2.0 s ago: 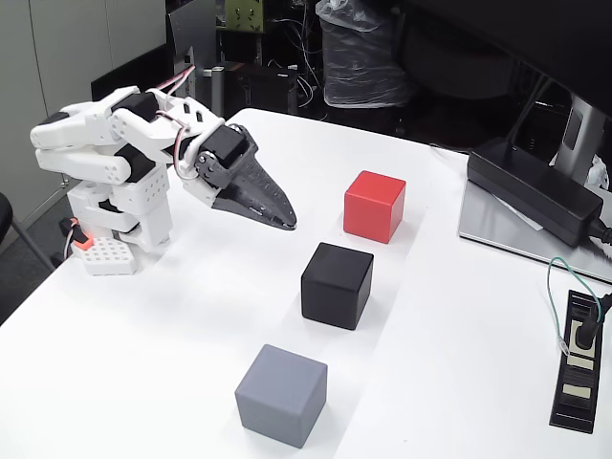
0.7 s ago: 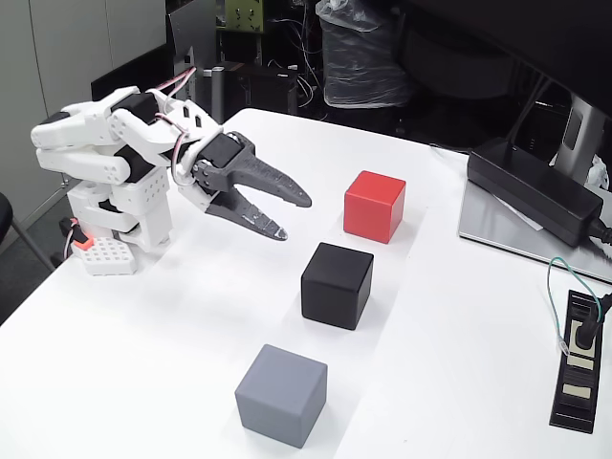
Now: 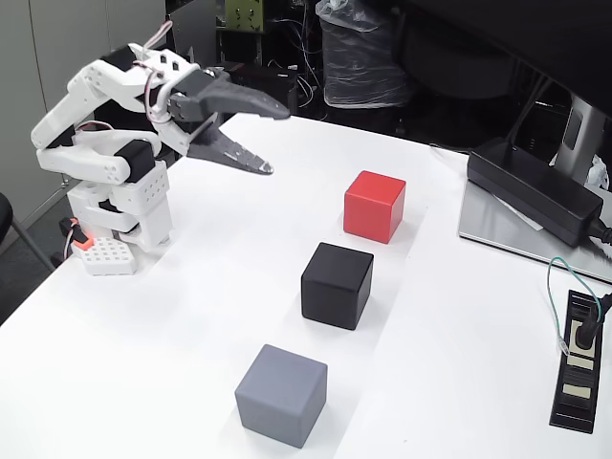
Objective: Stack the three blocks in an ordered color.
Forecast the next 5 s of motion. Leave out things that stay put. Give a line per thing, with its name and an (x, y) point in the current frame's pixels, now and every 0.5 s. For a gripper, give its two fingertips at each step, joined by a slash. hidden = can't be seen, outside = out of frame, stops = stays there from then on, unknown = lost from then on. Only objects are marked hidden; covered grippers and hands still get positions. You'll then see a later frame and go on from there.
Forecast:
gray cube: (281, 395) (281, 395) (281, 395) (281, 395) (281, 395) (281, 395) (281, 397) (280, 402) (288, 408) (287, 382) (335, 278)
gripper: (274, 174)/(295, 125) (256, 138)/(272, 83) (277, 151)/(316, 113) (236, 199)/(291, 176) (246, 315)/(319, 311) (242, 350)/(317, 353) (237, 381)/(310, 390) (243, 405)/(315, 418) (250, 418)/(311, 429) (249, 407)/(308, 417) (296, 290)/(358, 284)

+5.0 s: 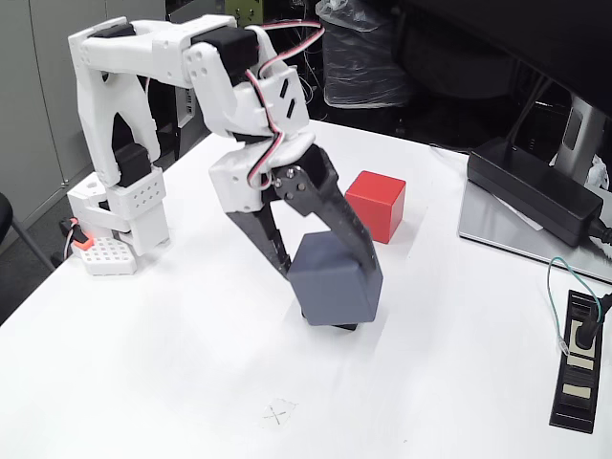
gray cube: (335, 278) (347, 156) (348, 115) (367, 145) (370, 160) (373, 166) stops
gripper: (296, 290)/(358, 284) (316, 167)/(370, 140) (326, 127)/(370, 103) (350, 153)/(395, 136) (349, 170)/(395, 157) (349, 169)/(405, 154) (346, 166)/(421, 149) (308, 218)/(397, 213) (296, 272)/(380, 271) (301, 296)/(374, 292) (307, 295)/(359, 298)

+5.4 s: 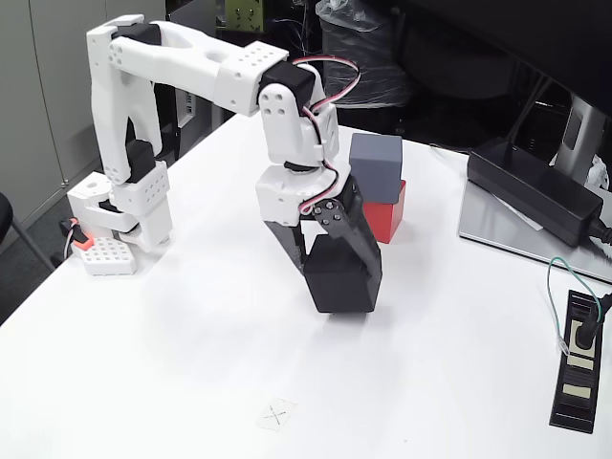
black cube: (342, 273) (352, 163) (358, 99) (361, 110) (362, 120) (364, 124) (365, 130) stops
gripper: (316, 280)/(370, 283) (337, 158)/(394, 136) (332, 100)/(380, 72) (338, 126)/(386, 104) (339, 132)/(388, 113) (339, 133)/(388, 113) (339, 130)/(402, 104) (339, 128)/(403, 101) (313, 102)/(377, 61) (282, 80)/(283, 79) (234, 73)/(235, 71)

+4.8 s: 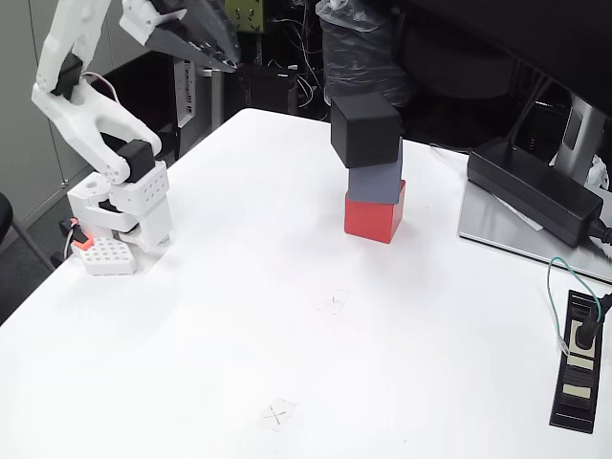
gripper: (237, 69)/(238, 67) (266, 155)/(266, 155) (296, 221)/(296, 221) (301, 216)/(301, 216) stops

